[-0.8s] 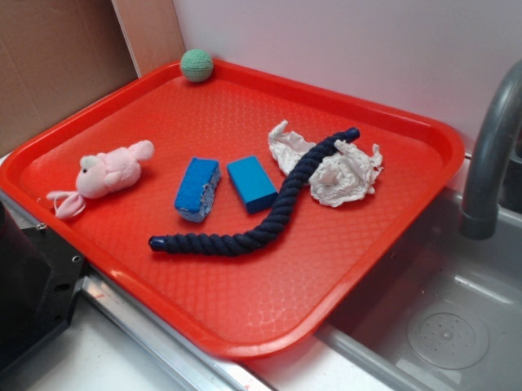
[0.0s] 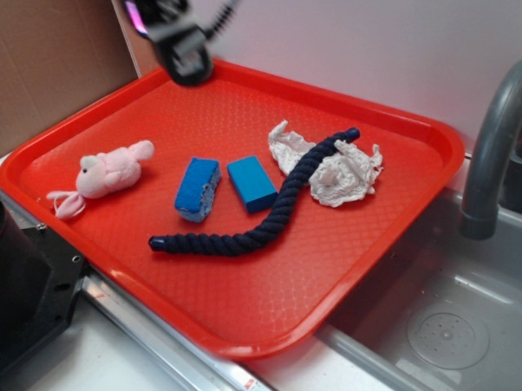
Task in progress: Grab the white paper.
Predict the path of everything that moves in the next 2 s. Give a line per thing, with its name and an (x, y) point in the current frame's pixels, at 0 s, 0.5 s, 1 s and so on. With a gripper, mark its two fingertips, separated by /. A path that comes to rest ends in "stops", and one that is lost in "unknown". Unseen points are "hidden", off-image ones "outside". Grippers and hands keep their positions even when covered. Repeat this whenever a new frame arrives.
crumpled white paper: (328, 166) (328, 166) (329, 165) (312, 156) (178, 114)
dark blue rope: (268, 205) (268, 205) (268, 205) (265, 204) (224, 212)
blue rectangular block: (252, 184) (252, 184) (252, 184) (245, 185) (210, 188)
blue sponge: (197, 189) (197, 189) (197, 189) (194, 189) (176, 190)
black robot gripper: (193, 81)/(140, 2) (314, 165)/(263, 82) (353, 210)/(316, 140) (347, 196)/(312, 143) (215, 133)/(188, 99)

